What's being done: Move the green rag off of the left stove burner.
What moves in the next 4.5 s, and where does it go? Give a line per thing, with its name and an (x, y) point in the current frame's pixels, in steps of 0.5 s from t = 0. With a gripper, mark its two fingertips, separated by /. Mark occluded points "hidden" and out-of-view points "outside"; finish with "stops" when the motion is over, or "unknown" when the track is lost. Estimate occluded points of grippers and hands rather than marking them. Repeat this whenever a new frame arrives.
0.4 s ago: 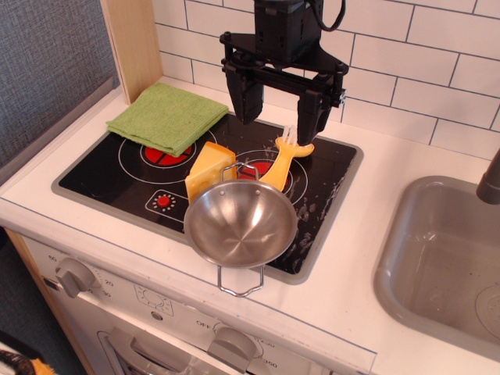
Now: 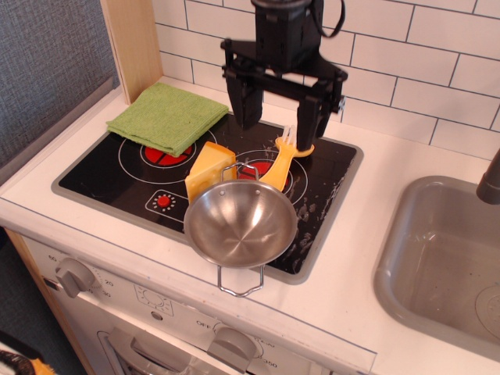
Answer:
green rag: (168, 117) (168, 117) (168, 117) (168, 117) (168, 117) (170, 117) (163, 130) (146, 156) (129, 181) (121, 168)
black robot gripper: (247, 129)/(304, 150) (204, 116)/(255, 132) (160, 104)/(206, 114) (144, 111)/(185, 118) (147, 121)/(185, 128) (149, 120)/(187, 129) (142, 133)/(181, 143) (126, 157)/(168, 168) (110, 180)/(155, 193) (105, 136)/(157, 150)

